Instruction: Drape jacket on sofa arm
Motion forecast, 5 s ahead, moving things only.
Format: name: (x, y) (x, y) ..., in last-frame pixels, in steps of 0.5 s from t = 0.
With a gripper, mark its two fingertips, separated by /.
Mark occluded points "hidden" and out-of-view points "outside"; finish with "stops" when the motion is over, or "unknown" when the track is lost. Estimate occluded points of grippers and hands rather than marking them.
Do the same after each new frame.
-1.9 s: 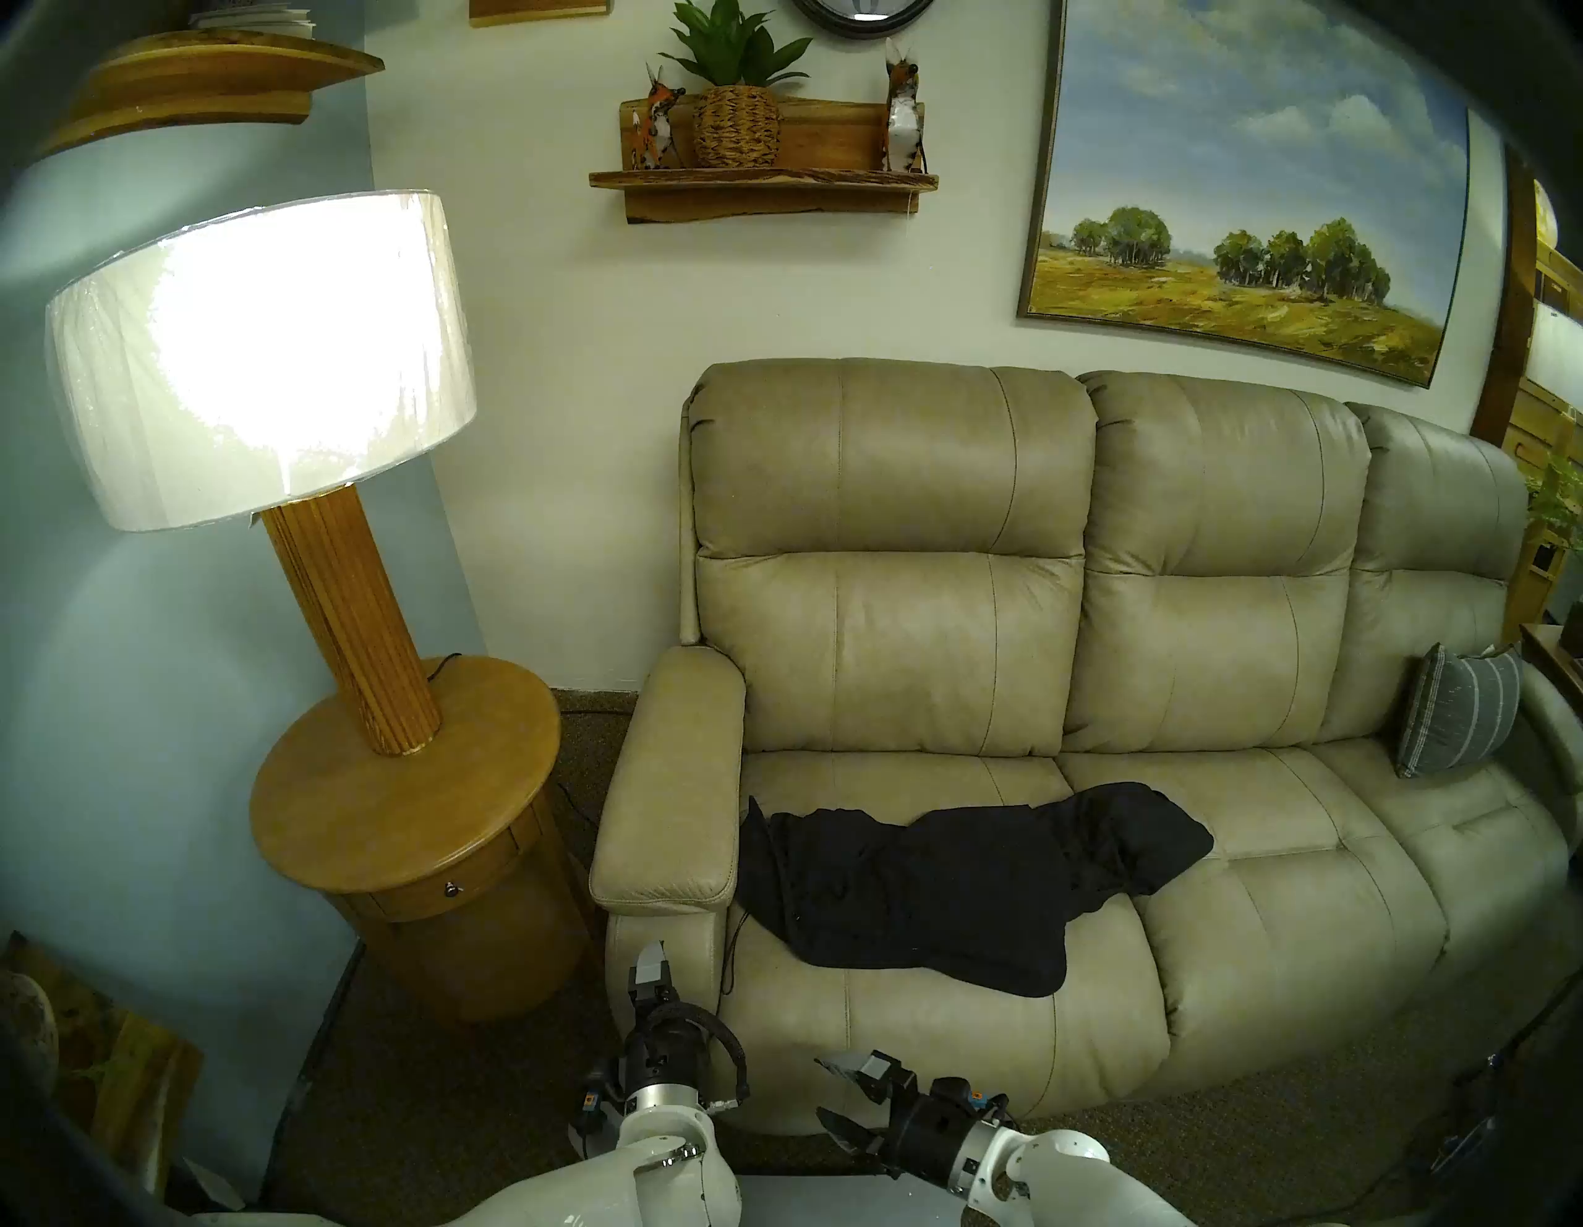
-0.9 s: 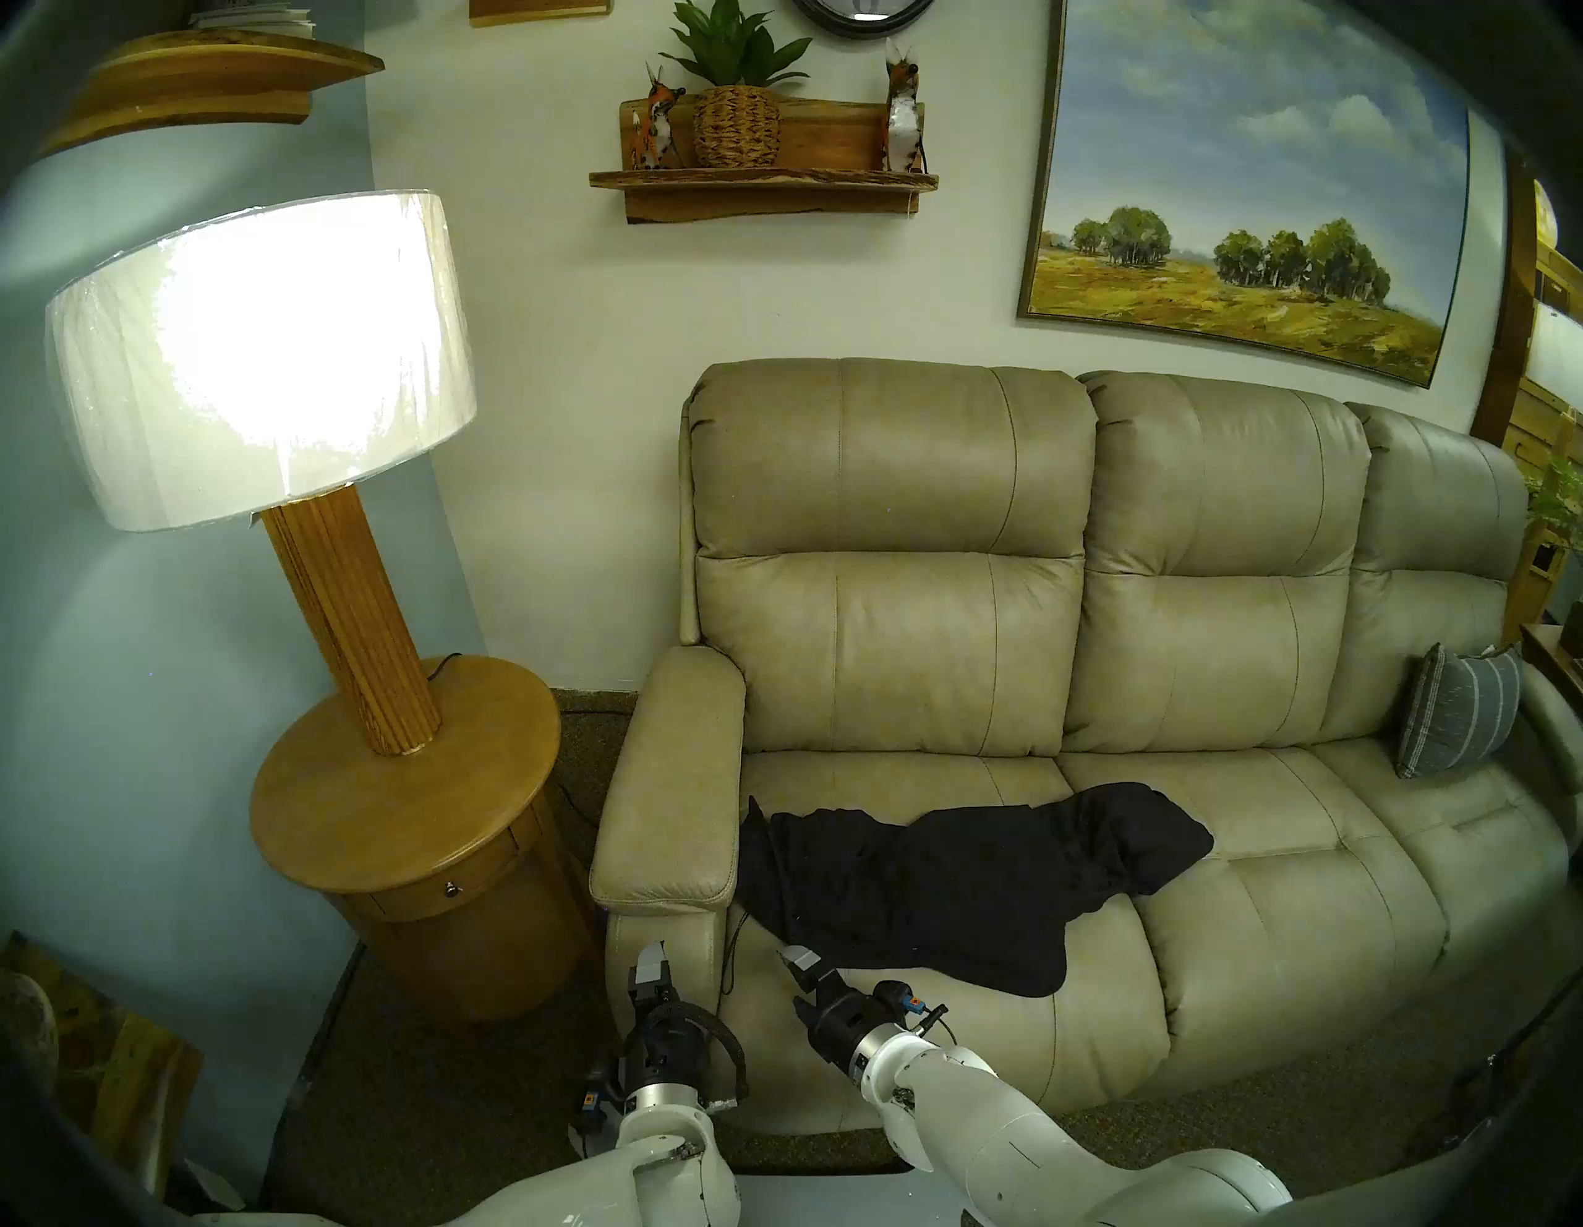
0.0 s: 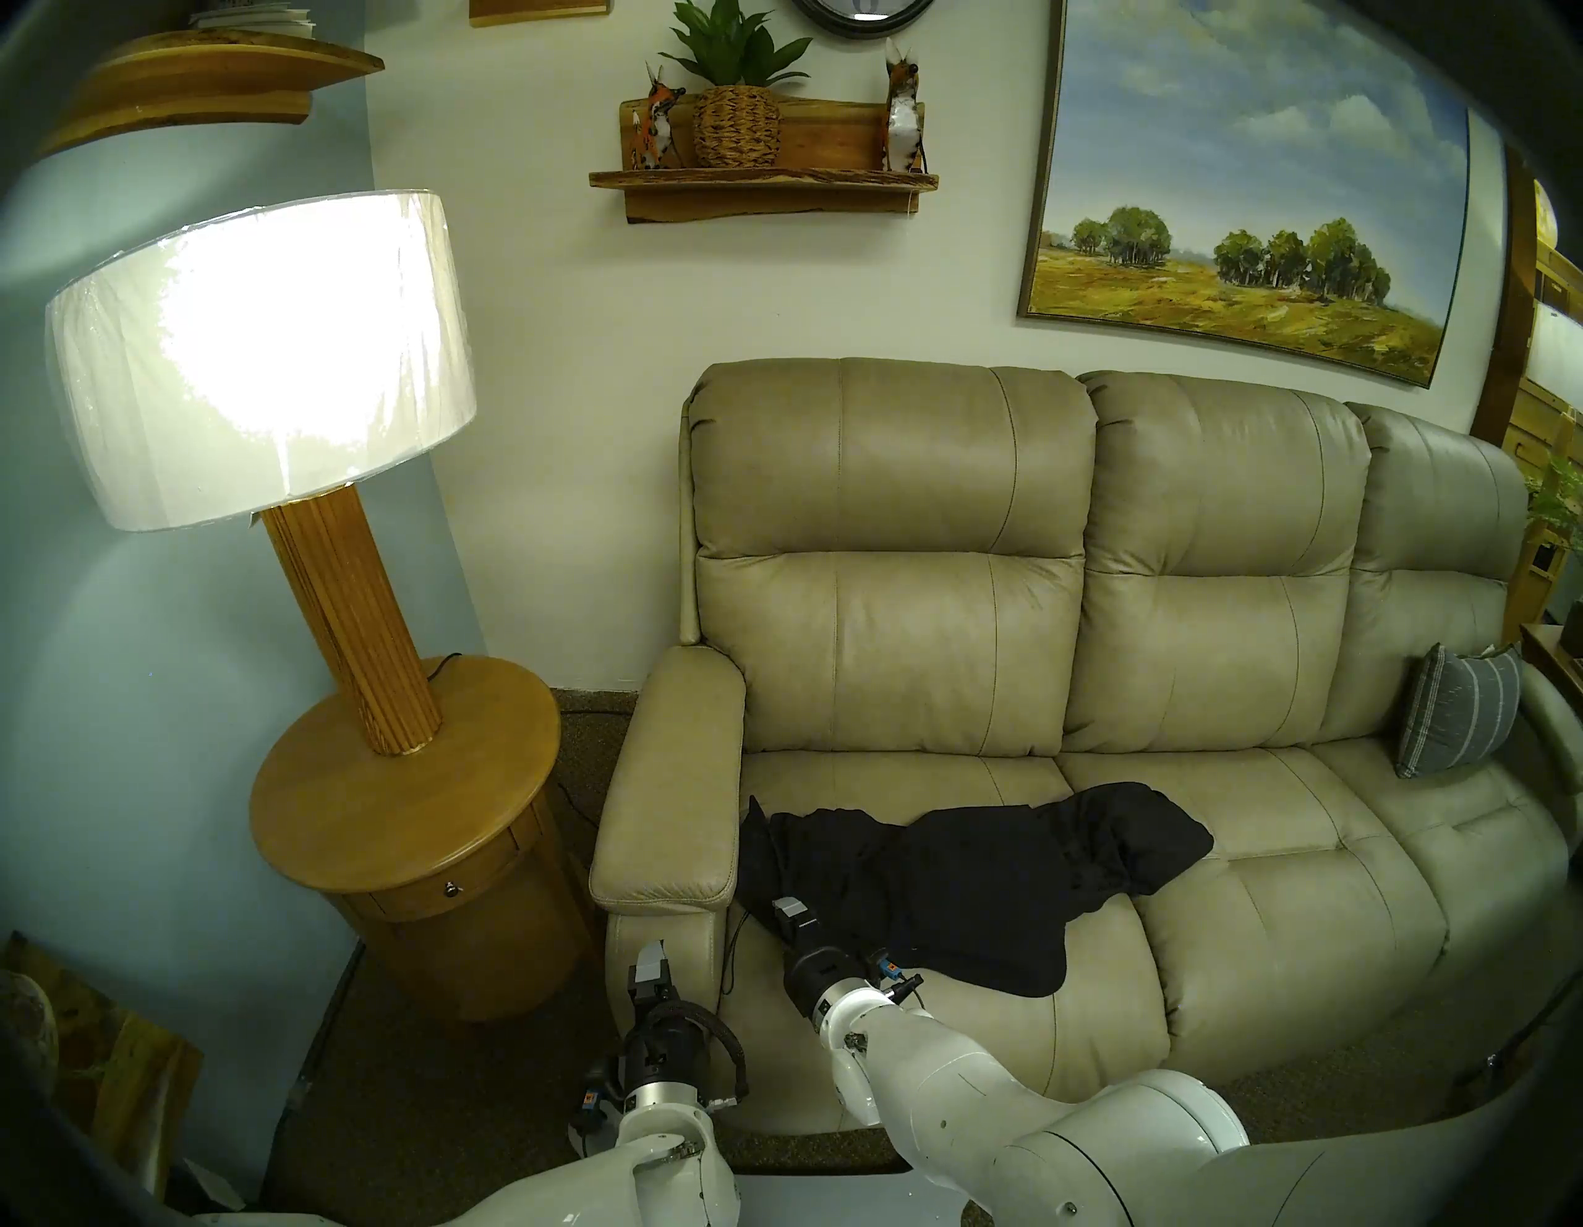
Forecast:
robot's right gripper: (787, 951)/(777, 901) (763, 943)/(749, 895) (764, 940)/(747, 892) (779, 930)/(765, 880) (790, 926)/(775, 874) (802, 934)/(793, 879) (802, 958)/(797, 901) (802, 959)/(801, 900) (803, 917)/(803, 915) (800, 943)/(812, 886) (801, 949)/(818, 893)

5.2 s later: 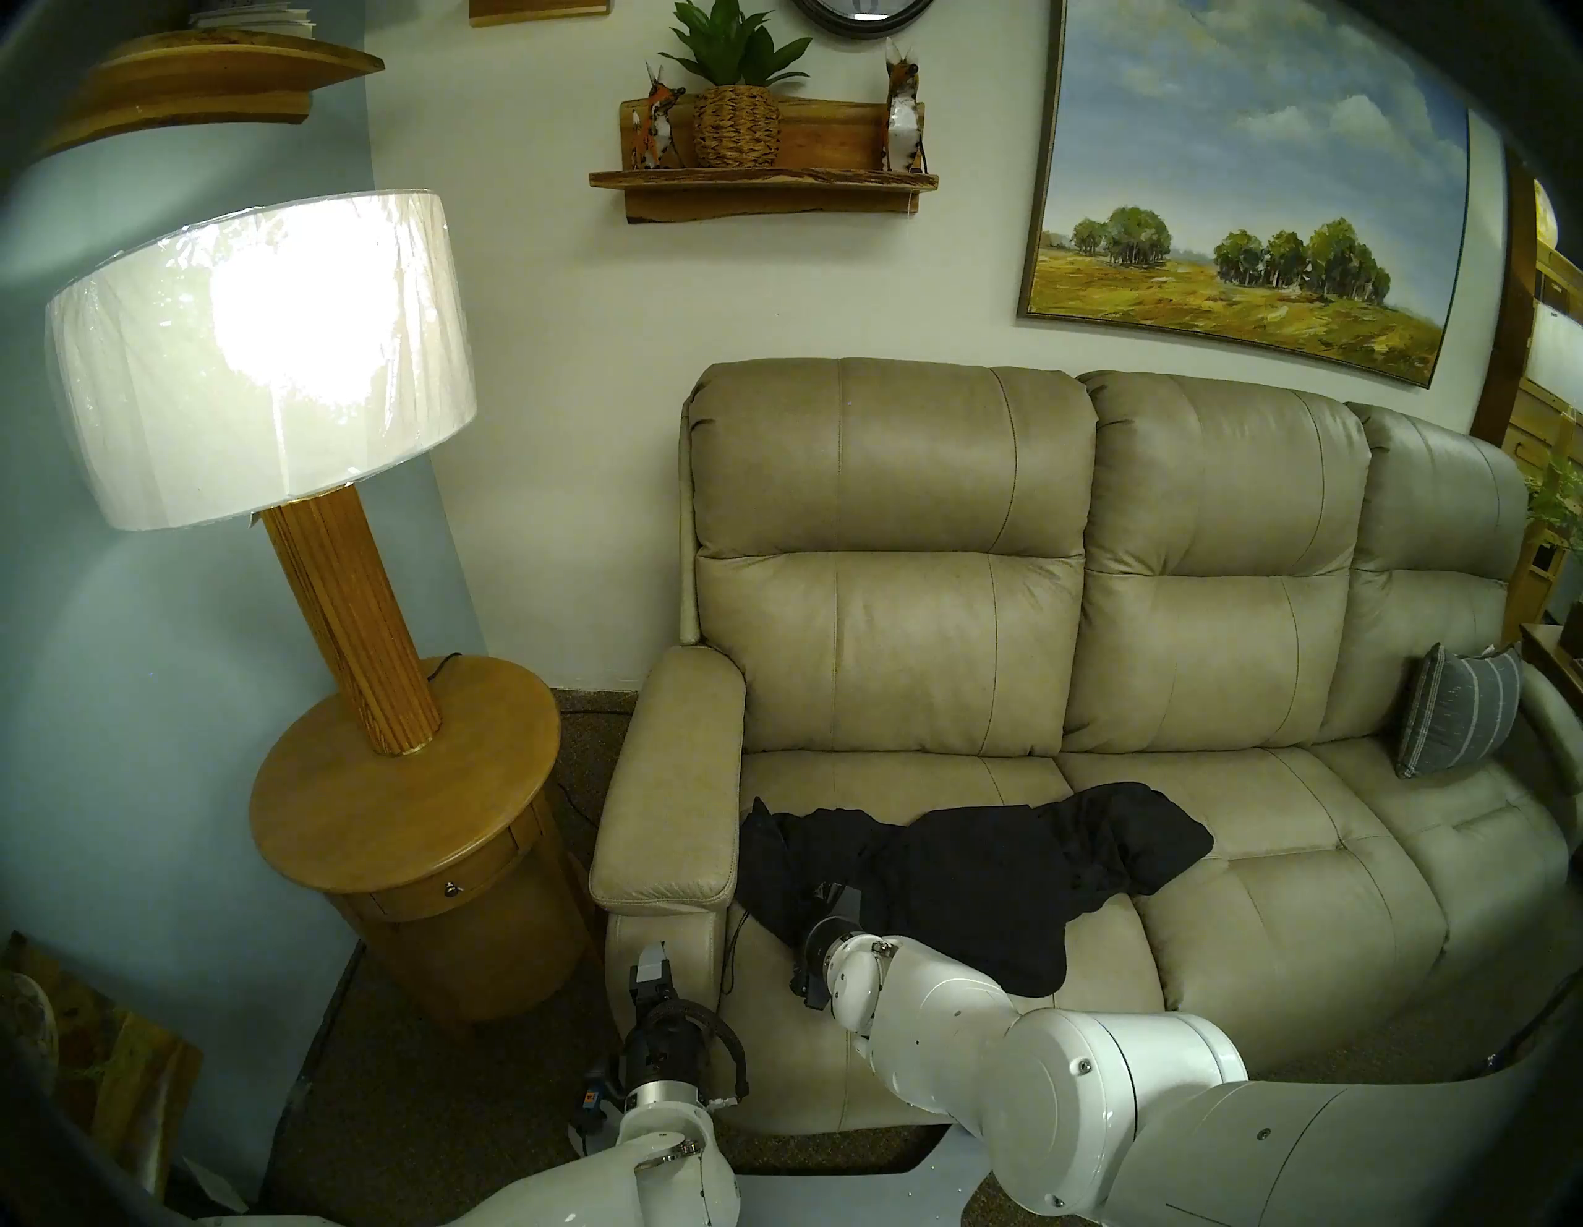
robot's right gripper: (798, 951)/(816, 894) (781, 953)/(804, 897) (776, 958)/(802, 904) (778, 961)/(807, 910) (783, 954)/(801, 925) (774, 937)/(775, 935) (732, 896)/(732, 893) (723, 885)/(723, 883) (719, 881)/(719, 879) (721, 876)/(720, 874) (762, 778)/(762, 776)

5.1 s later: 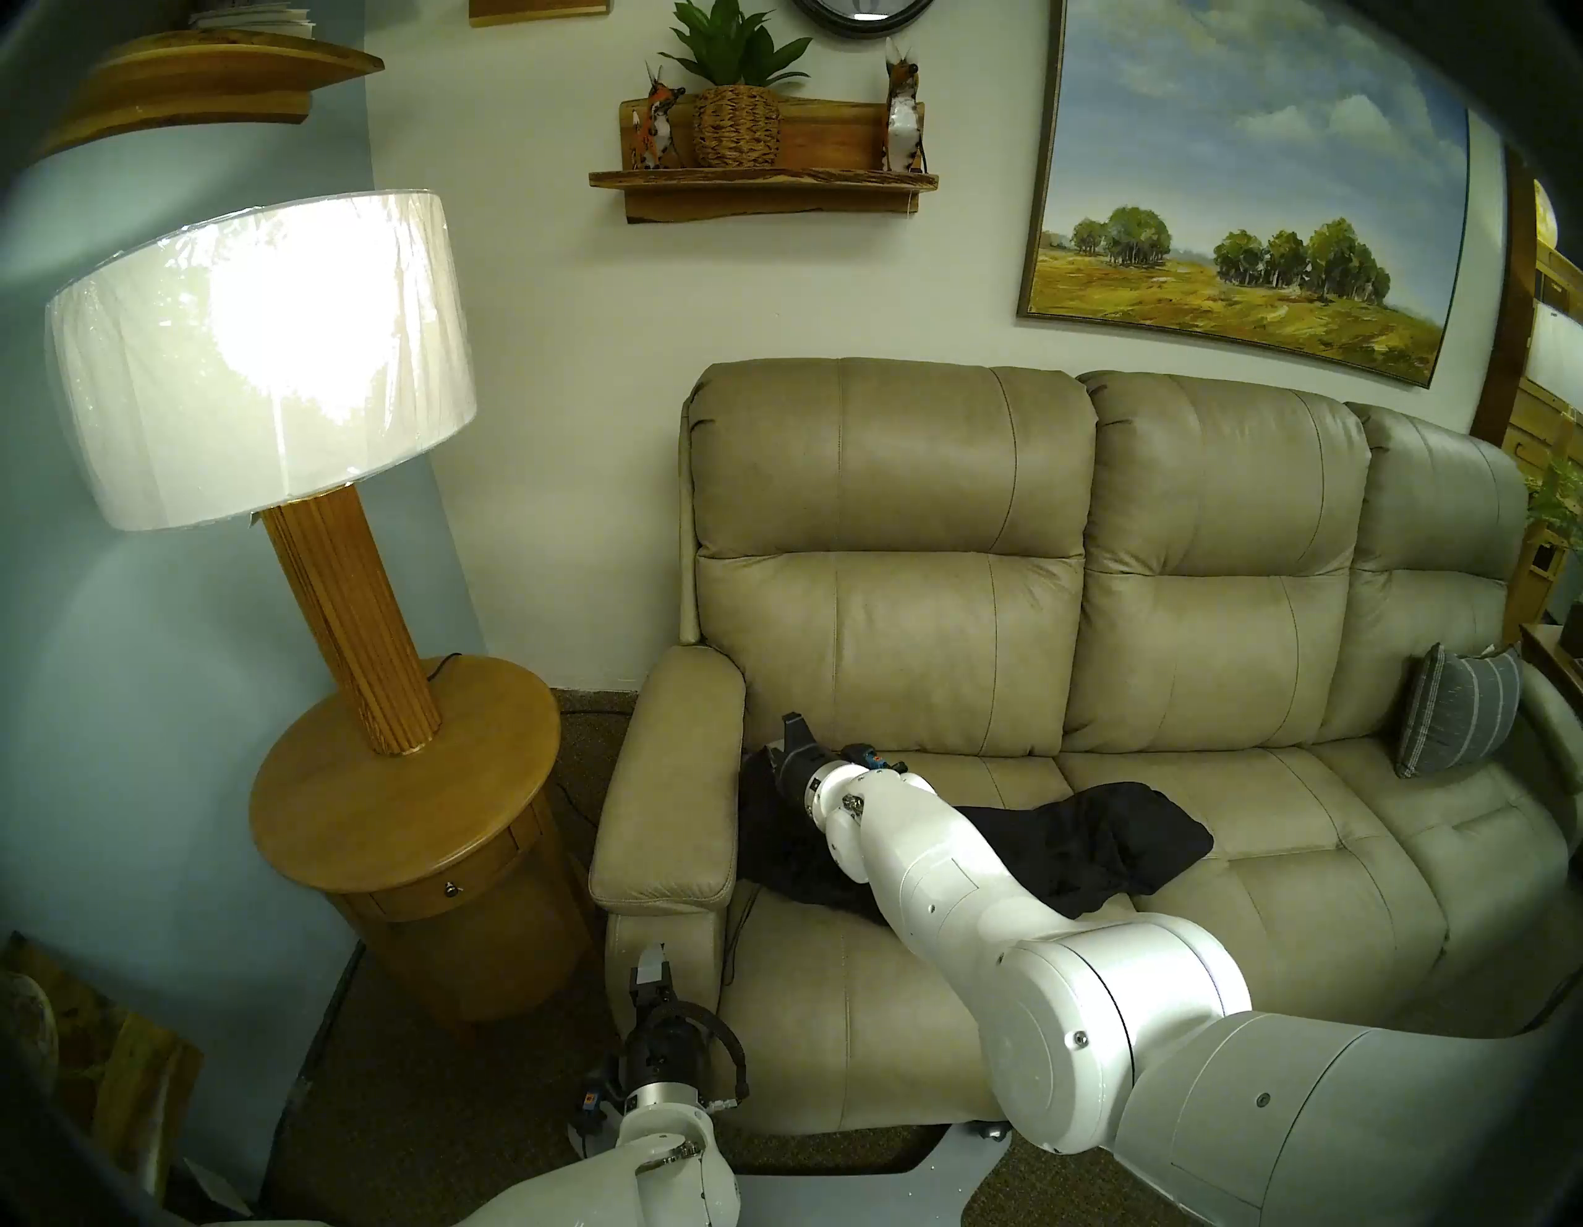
black jacket: (952, 851) (935, 836) (885, 825) (866, 827) (857, 835) (856, 845) stops
robot's left gripper: (673, 994)/(657, 946) (672, 996)/(656, 948) (671, 996)/(655, 948) (671, 996)/(655, 948) (672, 995)/(656, 947) (672, 994)/(656, 947) (672, 994)/(656, 946) (672, 994)/(655, 947) (671, 994)/(655, 947) (697, 986)/(682, 937) (712, 969)/(702, 917)
robot's right gripper: (767, 758)/(766, 756) (676, 706)/(675, 704) (580, 709)/(579, 707) (537, 734)/(536, 733) (517, 771)/(515, 770) (543, 798)/(492, 767) (573, 775)/(532, 738) (695, 772)/(669, 736) (766, 883)/(743, 854) (810, 905)/(796, 882) (863, 923)/(855, 903)

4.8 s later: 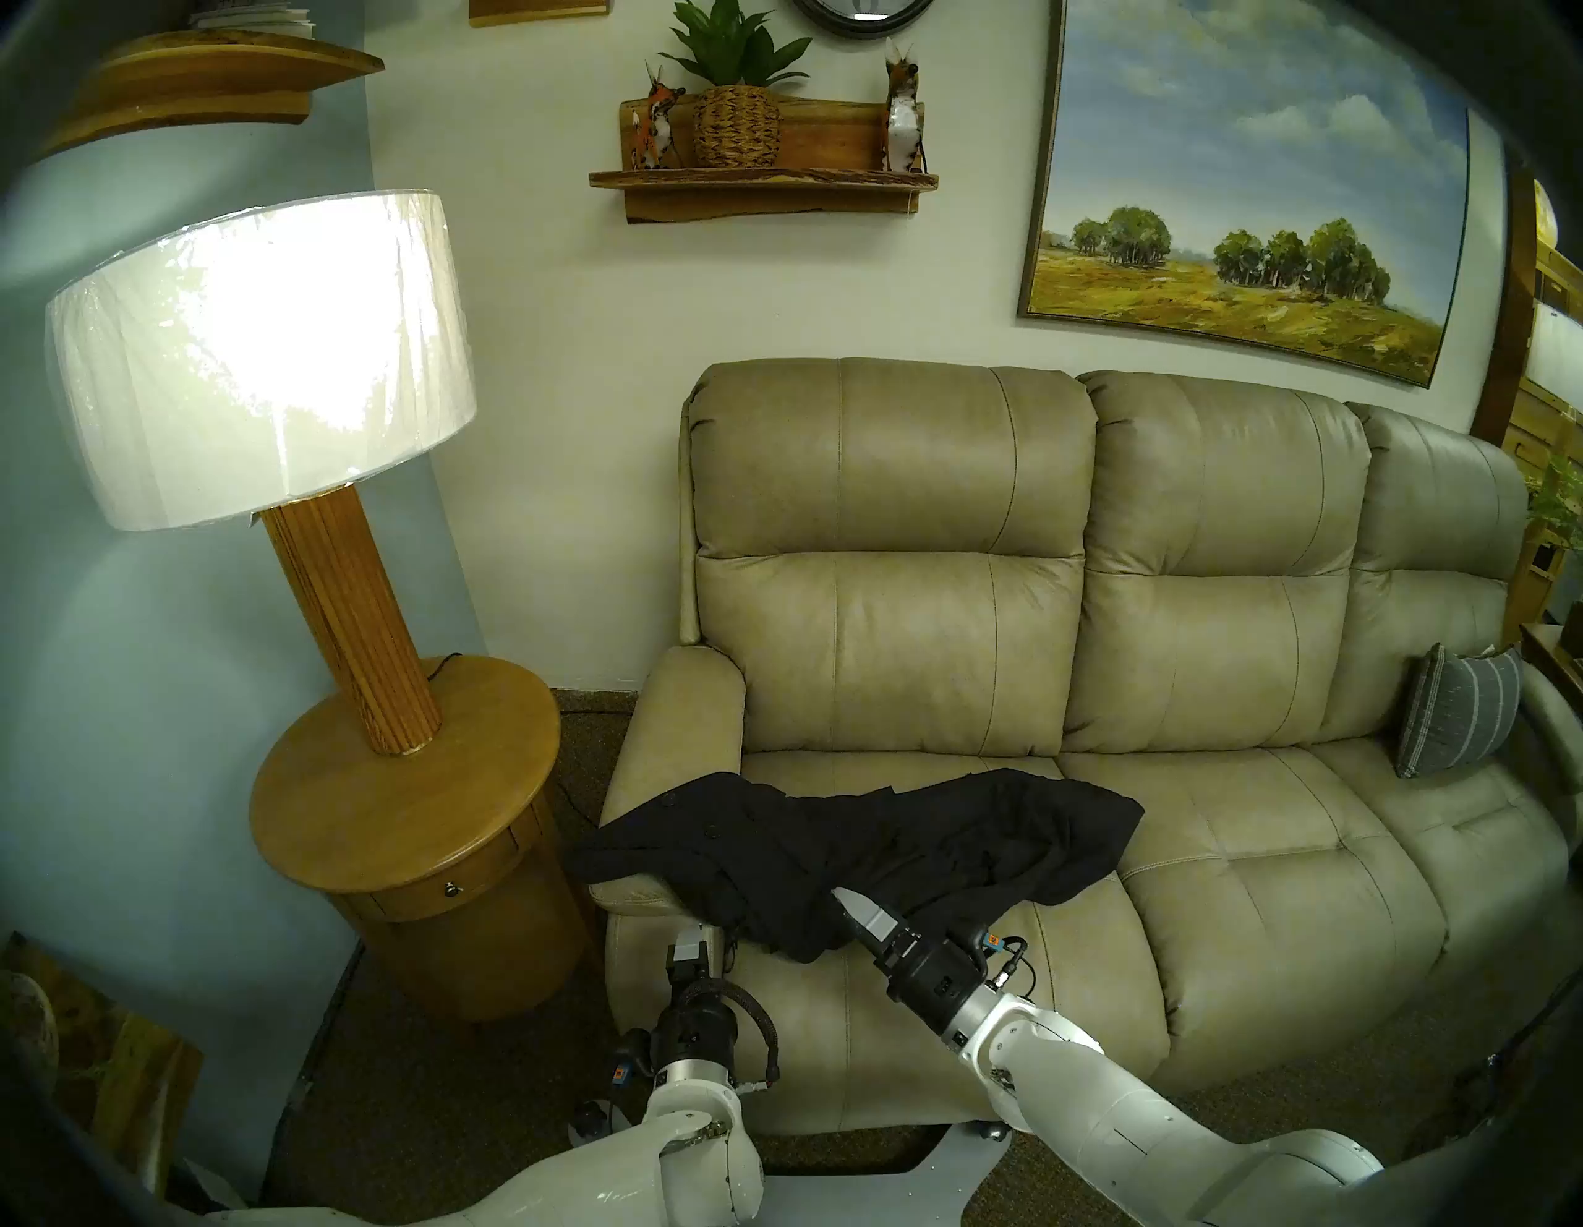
black jacket: (856, 851) (856, 851) (861, 848) (873, 844) (875, 817) (842, 816) (800, 823) (774, 834) (751, 850) stops
robot's left gripper: (708, 978)/(695, 927) (728, 944)/(722, 891) (735, 919)/(733, 864) (752, 889)/(755, 848) (715, 790)/(714, 781) (610, 810)/(606, 803) (548, 876)/(543, 870) (545, 925)/(539, 920) (537, 981)/(532, 975) (554, 975)/(540, 960) (586, 997)/(549, 956)
robot's right gripper: (843, 911)/(833, 890) (879, 939)/(873, 920) (889, 950)/(886, 930) (894, 964)/(889, 940) (886, 976)/(878, 947) (882, 983)/(871, 951) (871, 988)/(858, 954) stops

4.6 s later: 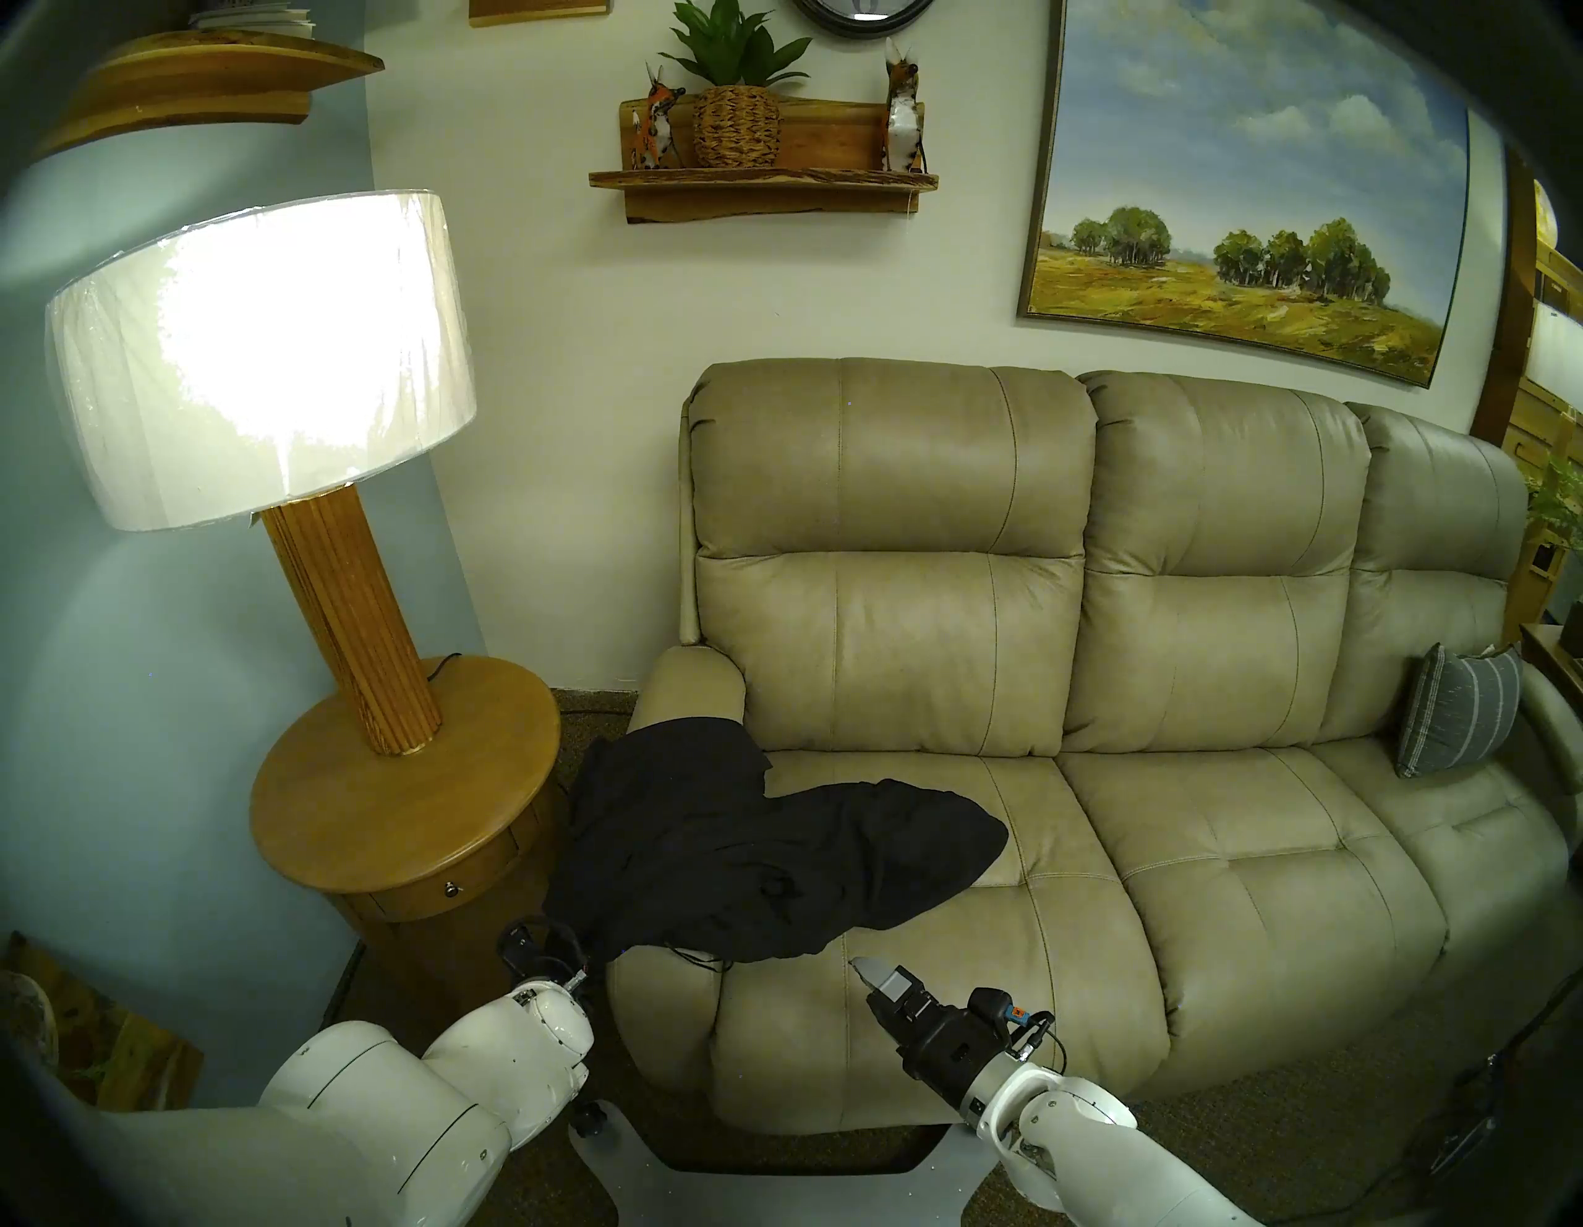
robot's left gripper: (564, 977)/(534, 944) (589, 1011)/(551, 969) (642, 1046)/(607, 1003) (711, 997)/(681, 955) (748, 905)/(723, 868) (708, 876)/(686, 837) (636, 840)/(629, 825) (650, 824)/(644, 808) (710, 866)/(695, 819) (774, 943)/(761, 888) (725, 964)/(713, 908)

